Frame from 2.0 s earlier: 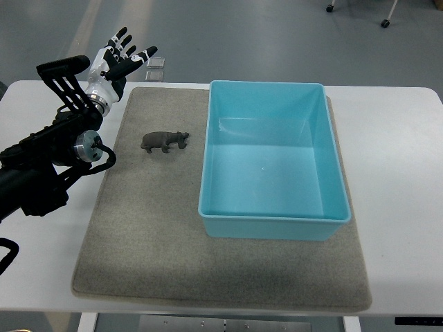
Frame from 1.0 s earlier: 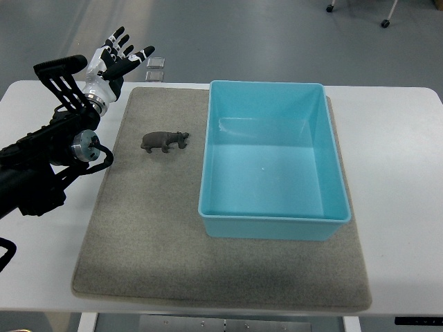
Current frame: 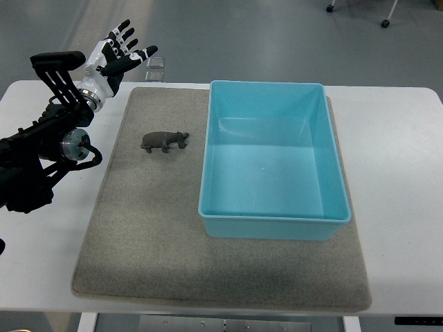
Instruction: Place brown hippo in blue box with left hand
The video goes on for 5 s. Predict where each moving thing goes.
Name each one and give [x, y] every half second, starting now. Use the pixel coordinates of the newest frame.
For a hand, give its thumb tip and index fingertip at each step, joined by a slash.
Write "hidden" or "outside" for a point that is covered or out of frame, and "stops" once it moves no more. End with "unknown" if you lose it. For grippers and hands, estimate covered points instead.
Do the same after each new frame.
black and white robot hand: [156, 48]/[129, 21] [173, 60]/[147, 23] [170, 84]/[158, 33] [159, 118]/[163, 63] [146, 139]/[162, 85] [140, 152]/[158, 101] [148, 155]/[167, 106] [155, 155]/[173, 110] [157, 152]/[174, 112] [159, 149]/[172, 120] [159, 146]/[170, 128]

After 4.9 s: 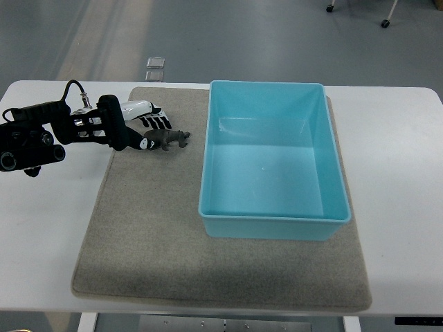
brown toy hippo: [166, 138] [166, 138] [167, 138] [167, 104] [166, 69] [189, 69] [243, 116] [283, 156] [280, 162] stops
black and white robot hand: [159, 146]/[170, 128] [159, 146]/[170, 128] [161, 147]/[172, 130] [162, 113]/[172, 95] [163, 80]/[171, 60] [185, 80]/[194, 59] [237, 125]/[249, 106] [275, 164]/[289, 147] [273, 172]/[293, 135] [278, 153]/[300, 98] [257, 90]/[257, 38]

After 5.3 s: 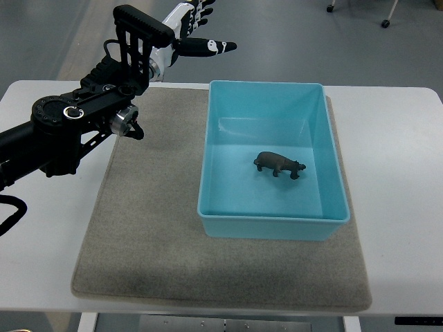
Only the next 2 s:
black and white robot hand: [236, 46]/[215, 0] [184, 25]/[150, 0] [159, 39]/[133, 17] [140, 36]/[114, 22] [136, 42]/[109, 29]

